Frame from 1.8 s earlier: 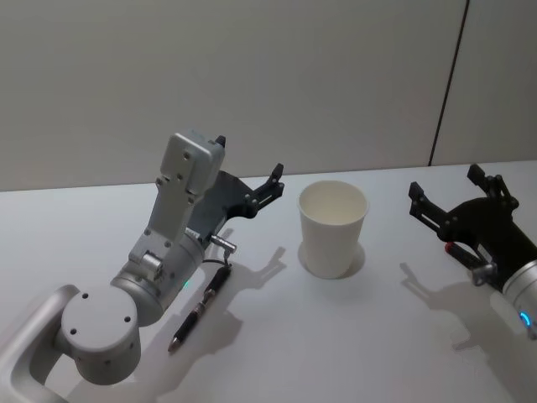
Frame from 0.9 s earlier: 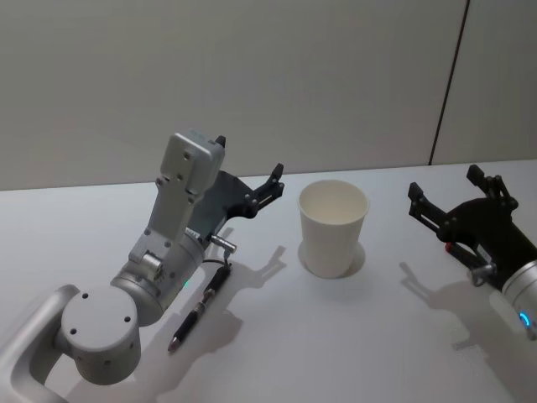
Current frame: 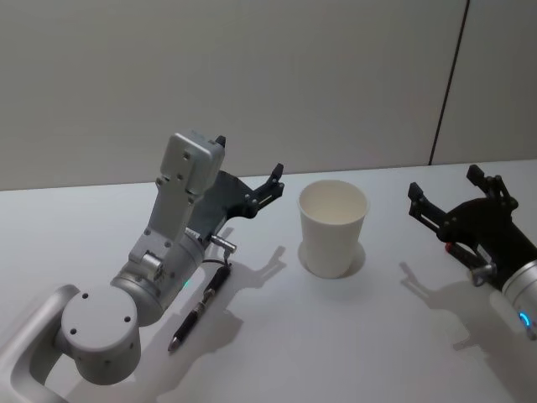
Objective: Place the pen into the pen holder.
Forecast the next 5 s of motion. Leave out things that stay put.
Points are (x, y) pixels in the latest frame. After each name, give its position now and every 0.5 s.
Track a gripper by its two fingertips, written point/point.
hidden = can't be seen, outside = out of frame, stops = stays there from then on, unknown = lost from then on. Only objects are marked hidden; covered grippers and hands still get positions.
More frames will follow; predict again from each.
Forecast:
black marker with red ends: (495, 280) (495, 280) (495, 280) (495, 280) (495, 280) (495, 280) (495, 280) (495, 280) (495, 280) (490, 285) (486, 289)
robot's right gripper: (413, 186)/(470, 168) (408, 188)/(463, 168) (415, 203)/(465, 181) (438, 219)/(486, 195) (460, 225)/(508, 202) (450, 244)/(497, 224) (443, 257)/(489, 237) (438, 263)/(483, 245) (438, 265)/(480, 249) (446, 262)/(470, 253) (455, 260)/(464, 257)

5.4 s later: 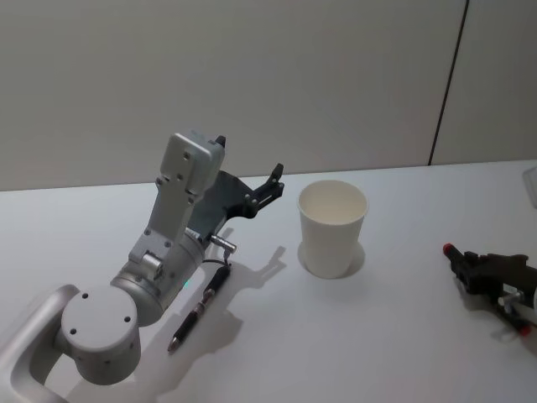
black marker with red ends: (486, 289) (486, 272) (486, 238) (488, 186) (489, 143) (459, 109) (400, 77) (361, 81) (344, 103) (330, 127) (320, 148)
robot's right gripper: (455, 260)/(464, 257) (456, 249)/(465, 246) (458, 206)/(468, 203) (463, 149)/(474, 145) (468, 99)/(480, 95) (439, 67)/(452, 62) (370, 27)/(383, 21) (334, 38)/(347, 31) (322, 62)/(334, 56) (304, 88)/(316, 83) (295, 112)/(306, 107)

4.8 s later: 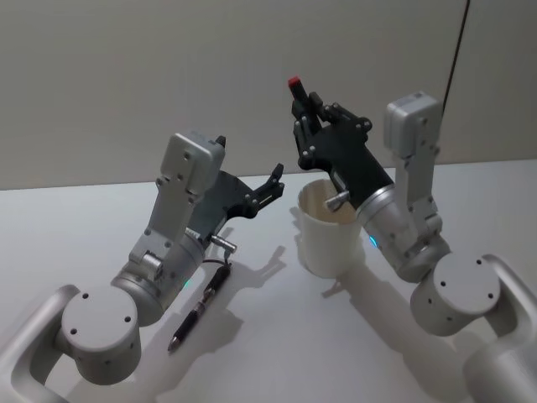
black marker with red ends: (321, 141) (318, 160) (318, 174) (327, 211) (324, 228) stops
robot's left gripper: (223, 141)/(276, 169) (223, 141)/(276, 169) (223, 141)/(276, 169) (223, 141)/(276, 169) (223, 141)/(276, 169) (223, 141)/(276, 169) (223, 141)/(277, 169) (223, 141)/(277, 169) (223, 141)/(276, 169) (221, 143)/(275, 171) (193, 163)/(247, 187)
robot's right gripper: (297, 102)/(308, 97) (296, 121)/(307, 115) (294, 126)/(309, 118) (281, 132)/(320, 113) (283, 131)/(338, 104) (367, 113)/(426, 86) (481, 105)/outside (489, 117)/outside (415, 185)/(473, 166) stops

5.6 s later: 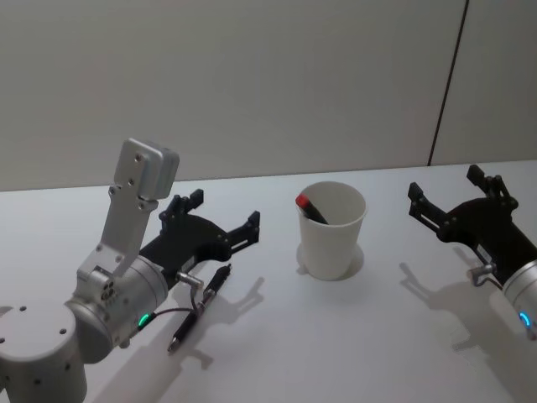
robot's left gripper: (202, 196)/(255, 219) (211, 234)/(263, 257) (206, 266)/(257, 289) (200, 272)/(252, 297) (191, 273)/(242, 299) (186, 279)/(236, 305) (181, 294)/(231, 318) (175, 303)/(224, 328) (173, 305)/(222, 330) (182, 310)/(211, 325) (190, 317)/(198, 321)

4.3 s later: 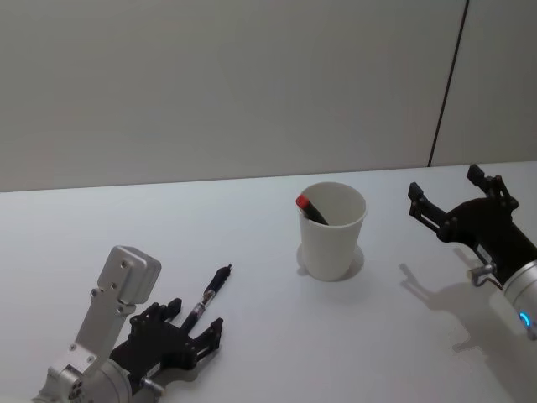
black ballpoint pen: (200, 308) (200, 308) (203, 307) (202, 307) (197, 278) (193, 230) (200, 167) (209, 162) (217, 172) (226, 181) (229, 167)
robot's left gripper: (178, 307)/(216, 327) (188, 314)/(203, 322) (191, 318)/(198, 321) (191, 317)/(198, 321) (184, 289)/(192, 293) (180, 241)/(188, 245) (188, 176)/(197, 180) (196, 152)/(204, 157) (212, 188)/(221, 192) (216, 195)/(224, 199) (217, 166)/(226, 172)
robot's right gripper: (413, 186)/(470, 168) (413, 186)/(470, 168) (413, 186)/(470, 168) (413, 186)/(470, 168) (413, 186)/(470, 168) (413, 186)/(470, 168) (413, 186)/(470, 168) (409, 177)/(465, 160) (385, 149)/(438, 133) (355, 105)/(400, 92) (335, 120)/(377, 111)

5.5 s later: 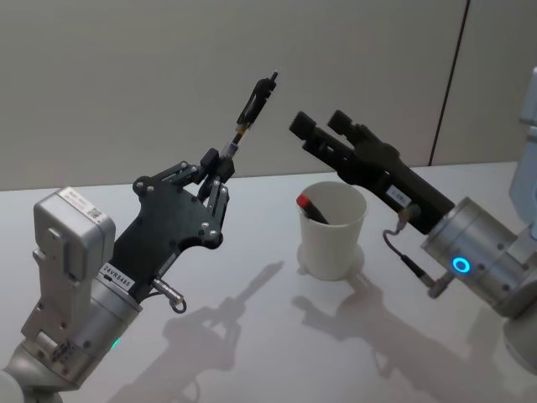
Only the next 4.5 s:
robot's right gripper: (296, 116)/(333, 113) (277, 77)/(307, 78) (242, 72)/(272, 74) (206, 88)/(239, 89) (200, 94)/(232, 97) (210, 102)/(238, 109) (214, 99)/(238, 112) (206, 92)/(228, 107) stops

